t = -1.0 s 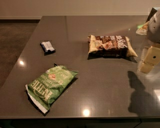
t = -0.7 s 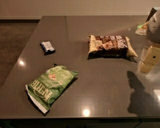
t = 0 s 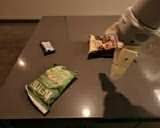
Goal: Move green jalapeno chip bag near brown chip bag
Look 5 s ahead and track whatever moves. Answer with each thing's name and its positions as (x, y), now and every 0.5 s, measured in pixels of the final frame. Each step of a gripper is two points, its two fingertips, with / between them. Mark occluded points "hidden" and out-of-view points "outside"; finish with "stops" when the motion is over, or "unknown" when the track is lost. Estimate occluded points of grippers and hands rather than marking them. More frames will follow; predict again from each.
green jalapeno chip bag: (50, 87) (50, 87) (50, 87) (50, 87) (50, 87) (52, 84) (59, 77) (68, 67) (78, 58) (91, 52) (102, 49)
brown chip bag: (111, 47) (111, 47) (111, 47) (111, 47) hidden (111, 47) (111, 47) (111, 47) (111, 47) (117, 45) (126, 42)
robot gripper: (114, 77)/(106, 33) (93, 87)/(81, 39) (76, 93)/(65, 47) (66, 96)/(55, 55) (62, 98)/(52, 63) (63, 88)/(57, 67) (68, 78)/(64, 64) (76, 68)/(73, 57) (83, 58)/(81, 50) (95, 53)/(93, 46) (106, 49)/(105, 43)

